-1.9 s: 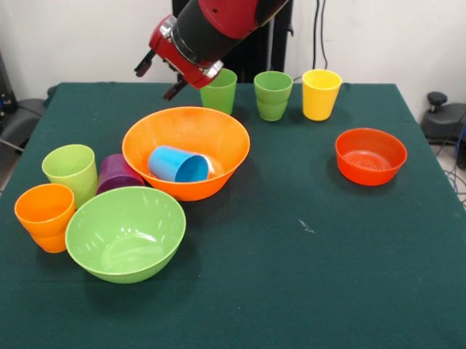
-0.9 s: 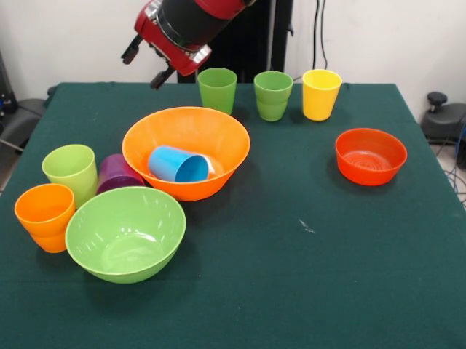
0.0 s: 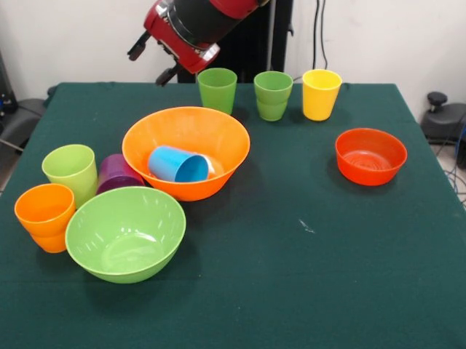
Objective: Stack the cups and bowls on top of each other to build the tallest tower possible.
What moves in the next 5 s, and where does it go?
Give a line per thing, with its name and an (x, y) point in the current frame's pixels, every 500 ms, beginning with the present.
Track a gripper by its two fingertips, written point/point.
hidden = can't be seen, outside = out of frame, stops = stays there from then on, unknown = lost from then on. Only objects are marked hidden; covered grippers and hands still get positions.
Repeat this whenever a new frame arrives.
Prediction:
gripper: (156, 82)/(136, 63) (151, 82)/(132, 63) (149, 92)/(133, 72) (143, 90)/(128, 67) (144, 75)/(131, 51) (145, 72)/(131, 47) (145, 77)/(132, 53) (155, 86)/(141, 62) (165, 93)/(152, 71) (174, 96)/(162, 73) (189, 82)/(177, 58)

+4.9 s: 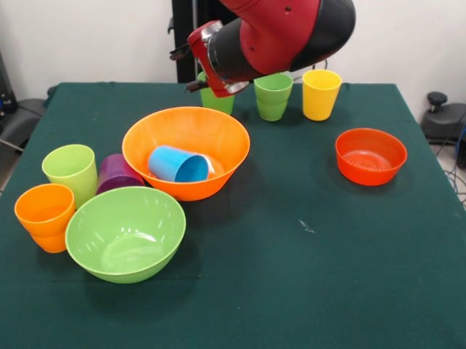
gripper: (185, 87)/(174, 63) (199, 71)/(189, 46) (205, 70)/(195, 44) (206, 79)/(195, 53) (205, 86)/(193, 59) (205, 100)/(192, 75) (212, 117)/(199, 93) (218, 133)/(205, 109) (221, 140)/(208, 116) (221, 142)/(208, 118) (218, 151)/(203, 127)

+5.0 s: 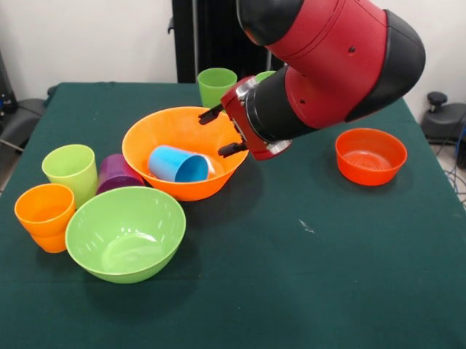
gripper: (218, 151)/(203, 127) (215, 158)/(200, 134) (215, 159)/(201, 135) (217, 165)/(201, 142) (211, 176)/(194, 153) (207, 178)/(191, 155) (206, 177)/(190, 153) (204, 174)/(187, 150) (201, 170)/(185, 145) (197, 168)/(180, 143) (196, 168)/(180, 143)

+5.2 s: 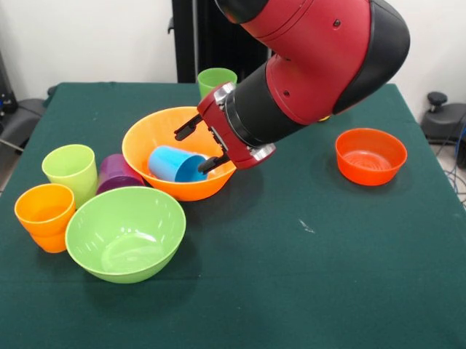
gripper: (196, 168)/(180, 143) (195, 168)/(178, 144) (195, 168)/(178, 144) (191, 166)/(175, 141) (190, 165)/(174, 140) (187, 160)/(172, 135) (183, 148)/(169, 124) (180, 146)/(166, 122) (184, 156)/(169, 133) (189, 155)/(174, 133) (191, 156)/(176, 134)

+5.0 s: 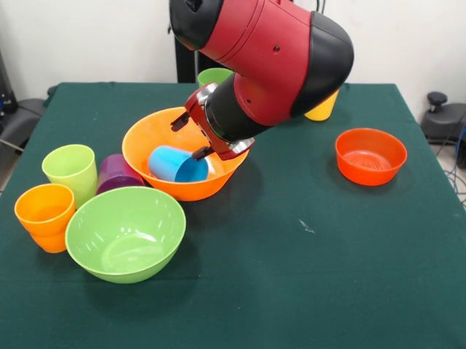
gripper: (191, 156)/(176, 134) (192, 161)/(177, 139) (194, 162)/(179, 141) (197, 165)/(181, 144) (201, 181)/(184, 160) (196, 181)/(180, 161) (193, 179)/(177, 159) (183, 173)/(167, 153) (175, 169)/(159, 148) (174, 168)/(158, 147) (173, 165)/(157, 144)

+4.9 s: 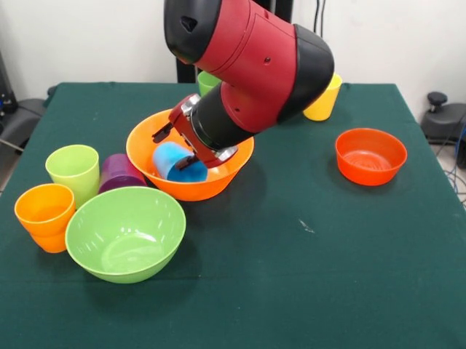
gripper: (174, 166)/(158, 146) (171, 162)/(155, 142) (176, 162)/(161, 142) (178, 160)/(163, 141) (178, 169)/(163, 150) (178, 171)/(162, 151) (177, 170)/(162, 152) (166, 159)/(166, 159) (166, 159)/(166, 159) (166, 159)/(166, 159) (165, 147)/(165, 147)

